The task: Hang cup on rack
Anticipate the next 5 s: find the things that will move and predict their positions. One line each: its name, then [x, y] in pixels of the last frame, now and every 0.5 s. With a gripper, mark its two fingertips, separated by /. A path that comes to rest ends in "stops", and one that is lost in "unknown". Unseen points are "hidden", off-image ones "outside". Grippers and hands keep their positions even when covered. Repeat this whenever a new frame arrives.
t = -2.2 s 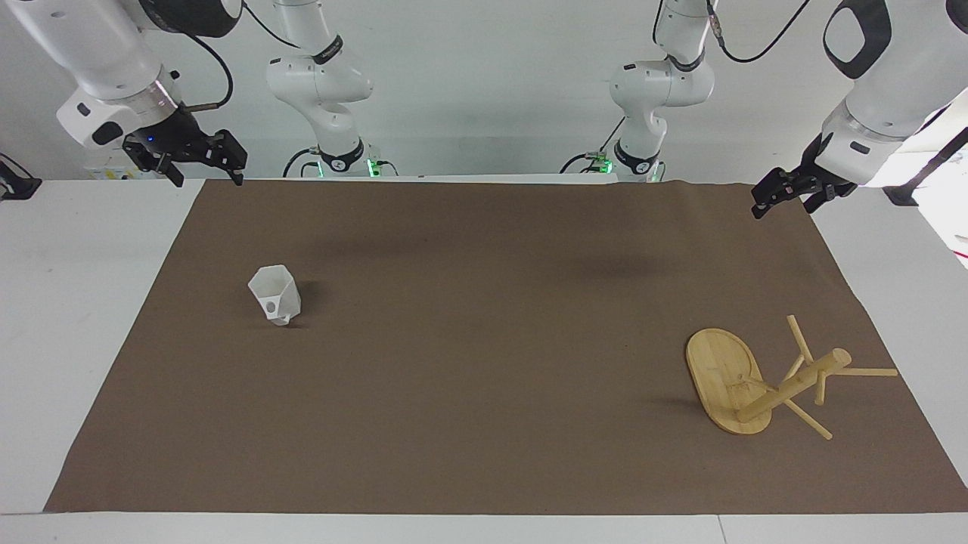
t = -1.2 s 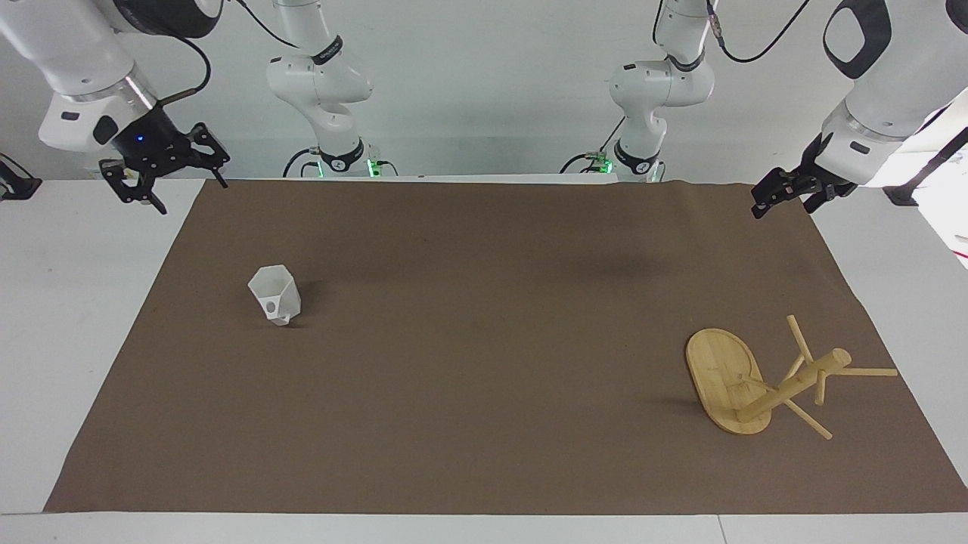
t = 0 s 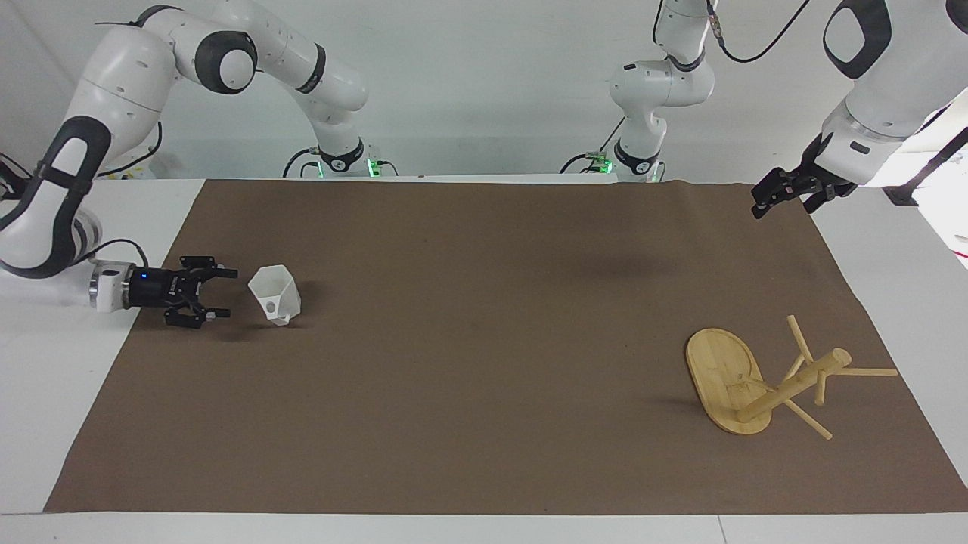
white faceted cup: [275, 295] [275, 295] [275, 295] [275, 295] [281, 295] [289, 296] [386, 306] [492, 315] [551, 296] stops
robot's left gripper: [760, 213]/[809, 207] [760, 213]/[809, 207] [760, 213]/[809, 207] [760, 213]/[809, 207] [760, 213]/[809, 207] [760, 213]/[809, 207] [760, 213]/[809, 207] [754, 213]/[803, 208] [683, 223]/[731, 216] [602, 242]/[643, 229] [574, 282]/[613, 267]
robot's right gripper: [234, 314]/[241, 279] [252, 316]/[257, 283] [269, 316]/[272, 284] [282, 316]/[283, 284] [297, 314]/[296, 289] [304, 317]/[303, 291] [402, 341]/[400, 309] [508, 340]/[507, 307] [558, 320]/[556, 290] stops

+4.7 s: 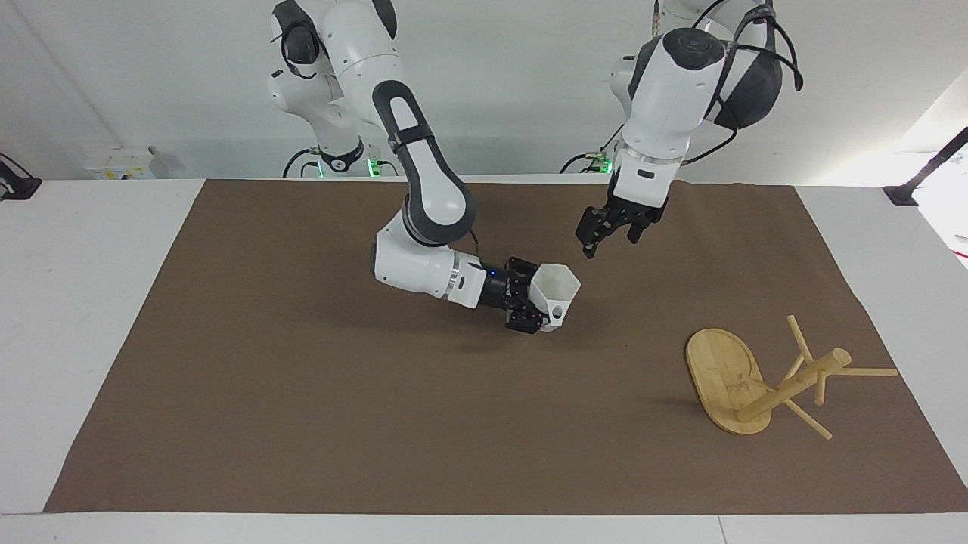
white faceted cup: [554, 296] [554, 296] [554, 296] [554, 296] [554, 300] [576, 320] [619, 343] [645, 329] [684, 353] [709, 375] [713, 383]
robot's left gripper: [591, 255]/[632, 241] [568, 288]/[607, 273] [560, 286]/[590, 274] [569, 282]/[571, 282] [569, 286]/[571, 285] [587, 295]/[589, 295] [634, 324]/[634, 323] [652, 309]/[653, 309] [691, 324]/[691, 324] [711, 353]/[711, 353] [708, 358]/[708, 357]
robot's right gripper: [560, 320]/[558, 290] [559, 321]/[557, 290] [559, 322]/[557, 291] [560, 321]/[558, 291] [545, 330]/[544, 291] [421, 367]/[430, 323] [326, 366]/[340, 321] [247, 319]/[279, 276] [174, 216]/[228, 191] [167, 183]/[224, 172] [168, 170]/[223, 167]

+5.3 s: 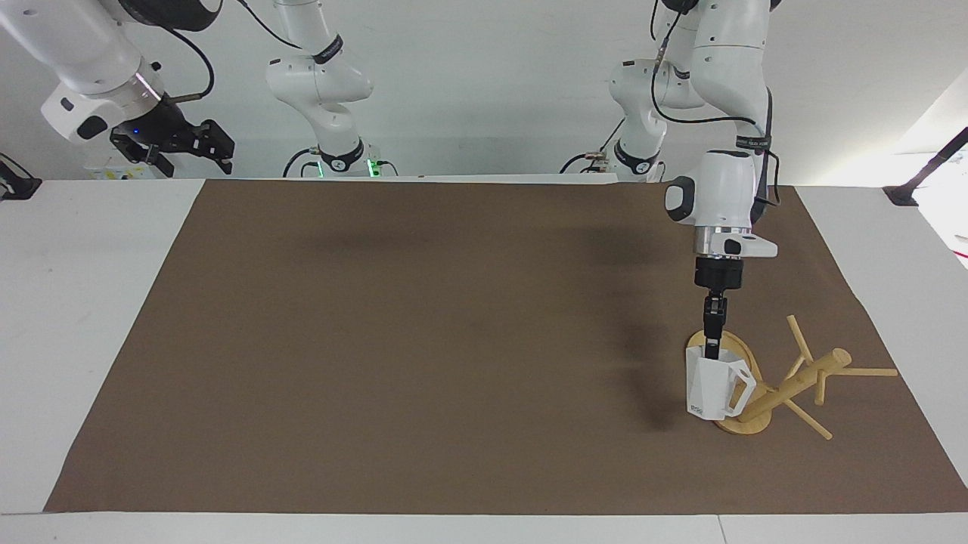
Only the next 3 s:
white faceted cup: [717, 384] [734, 384] [741, 390] stops
robot's left gripper: [714, 358]/[714, 358] [729, 359]/[729, 358] [738, 359]/[737, 357] [731, 343]/[730, 325] [743, 255]/[763, 232] [771, 198]/[819, 193] [774, 201]/[825, 201]

